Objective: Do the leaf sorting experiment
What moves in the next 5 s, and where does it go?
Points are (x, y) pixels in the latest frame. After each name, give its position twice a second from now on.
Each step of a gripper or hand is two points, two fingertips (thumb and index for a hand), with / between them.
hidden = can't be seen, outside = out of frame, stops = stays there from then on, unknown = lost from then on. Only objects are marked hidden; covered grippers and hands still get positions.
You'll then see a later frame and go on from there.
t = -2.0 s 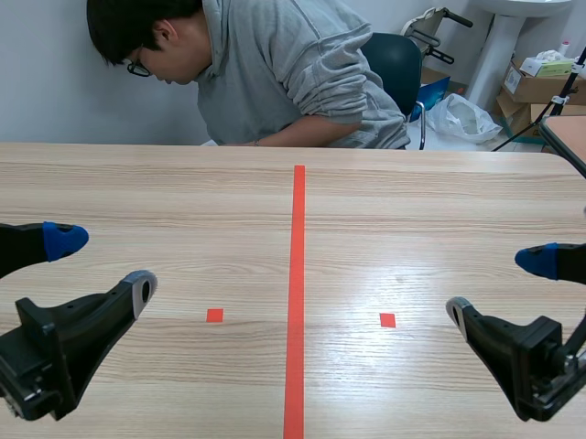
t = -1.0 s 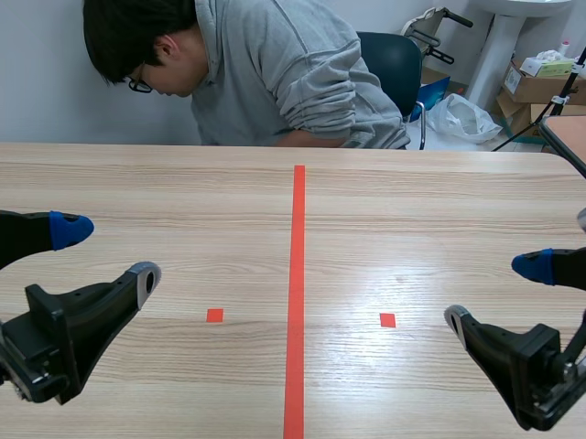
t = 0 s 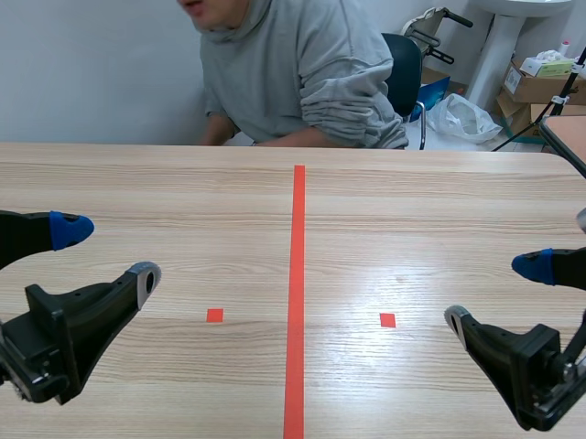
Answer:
small white maple leaf card: hidden (262, 121) (297, 129) (295, 212) (294, 278) stops
hand on the left: outside (246, 104)/(242, 126) (292, 110)/(290, 148) (307, 174)/(273, 197) (319, 226)/(260, 237) outside outside outside outside outside outside
hand on the right: outside (280, 114)/(274, 122) (336, 89)/(333, 92) outside outside outside outside outside outside outside outside
robot's right gripper: (451, 302)/(513, 260) (451, 302)/(513, 260) (451, 302)/(513, 260) (451, 302)/(513, 260) (451, 302)/(513, 260) (451, 302)/(513, 260) (451, 303)/(513, 261) (451, 303)/(513, 261) (452, 304)/(513, 261) (438, 284)/(490, 247) (367, 267)/(403, 230)

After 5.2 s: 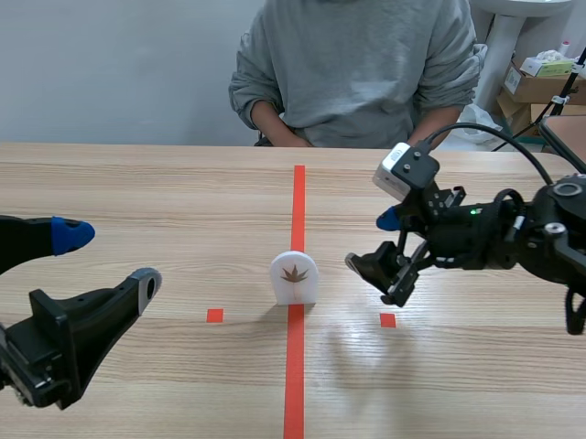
small white maple leaf card: (294, 278) (262, 299) (243, 314) (243, 321) (243, 322) (243, 322) (243, 322) (243, 322) (291, 296) (297, 291) (296, 291)
hand on the right: outside outside outside outside outside outside outside (269, 219)/(266, 237) (294, 261)/(289, 276) (304, 255)/(298, 269) outside
robot's right gripper: (347, 252)/(375, 220) (271, 269)/(298, 236) (264, 284)/(291, 250) (300, 276)/(336, 230) (407, 273)/(456, 222) (435, 282)/(490, 223) (440, 289)/(495, 232) (444, 297)/(499, 240) (444, 296)/(498, 239) (444, 297)/(499, 240) (447, 302)/(501, 245)

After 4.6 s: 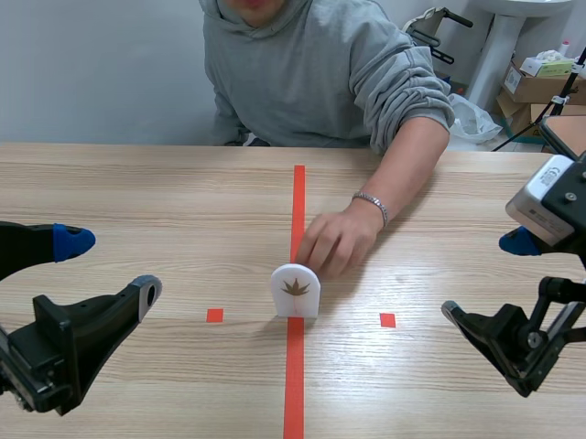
small white maple leaf card: (296, 291) (296, 291) (296, 291) (296, 291) (296, 291) (296, 291) (296, 291) (295, 296) (328, 253) (449, 240) (547, 231)
robot's right gripper: (444, 297)/(499, 240) (449, 304)/(503, 247) (394, 327)/(428, 273) (309, 299)/(342, 245) (260, 320)/(295, 264) (268, 319)/(300, 267) (277, 305)/(294, 277) (285, 292)/(287, 288) (320, 249)/(323, 246) (472, 218)/(476, 217) (541, 224)/(546, 224)

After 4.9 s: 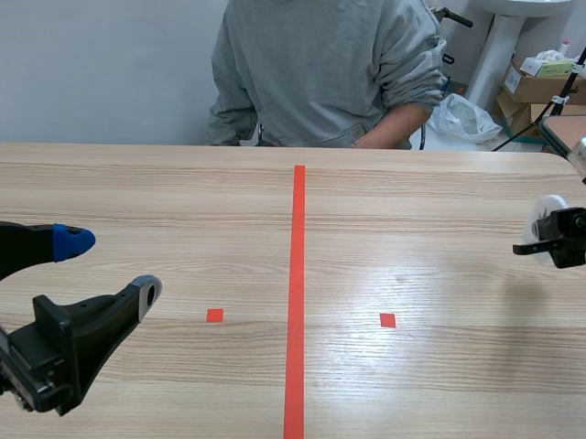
small white maple leaf card: (546, 229) (551, 242) (556, 255) (563, 258) stops
large white branched leaf card: hidden hidden hidden hidden hidden hidden (198, 84) (253, 166) (292, 248) (294, 267) (294, 267)
hand on the left: outside outside outside outside outside outside (220, 96)/(202, 112) (274, 184)/(236, 198) (325, 263)/(249, 276) outside outside
robot's right gripper: (540, 219)/(545, 219) (554, 237)/(560, 237) (551, 246)/(556, 247) (525, 263)/outside (557, 249)/outside (448, 250)/(519, 194) (434, 244)/(502, 186) stops

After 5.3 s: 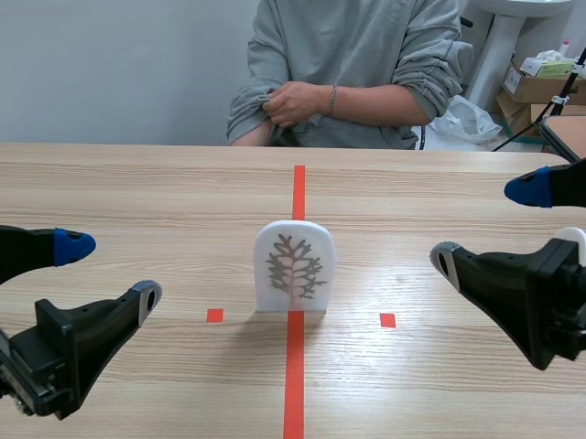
large white branched leaf card: (294, 267) (294, 267) (294, 267) (294, 267) (294, 267) (294, 267) (294, 267) (294, 265) (291, 262) (278, 239) (139, 194)
hand on the right: (270, 93)/(264, 107) (276, 83)/(260, 99) (266, 144)/(259, 151) outside outside outside outside outside outside outside outside
robot's left gripper: (104, 253)/(159, 291) (104, 253)/(159, 291) (104, 254)/(159, 292) (105, 235)/(161, 270) (162, 265)/(201, 301) (211, 257)/(243, 291) (264, 258)/(295, 292) (282, 259)/(303, 281) (292, 269)/(293, 269) (290, 255)/(290, 255) (149, 197)/(150, 198)

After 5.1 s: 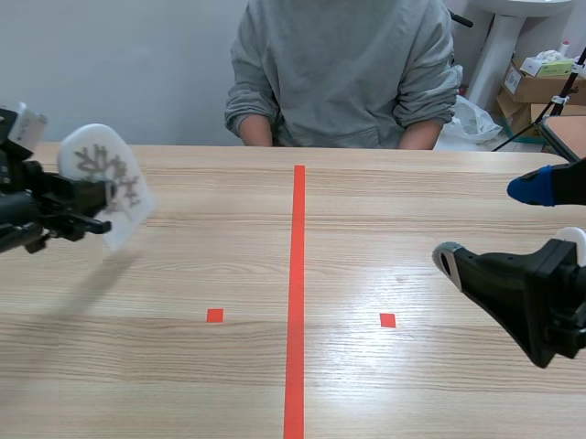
large white branched leaf card: (105, 185) (77, 195) (49, 205) (37, 209) stops
yellow leaf on purple block: hidden hidden hidden hidden hidden hidden hidden hidden (292, 236) (299, 259) (299, 259)
hand on the left: outside outside outside outside outside outside outside outside (309, 259)/(279, 263) (322, 225)/(299, 224) (333, 138)/(324, 130)
robot's left gripper: (109, 190)/(109, 190) (40, 191)/(41, 191) (43, 211)/(44, 211) (21, 211)/(70, 211) (28, 197)/(81, 200) outside/(53, 179) (47, 175)/(109, 216) (55, 222)/(116, 267) (56, 223)/(116, 269) (55, 233)/(115, 278) (55, 234)/(115, 280)

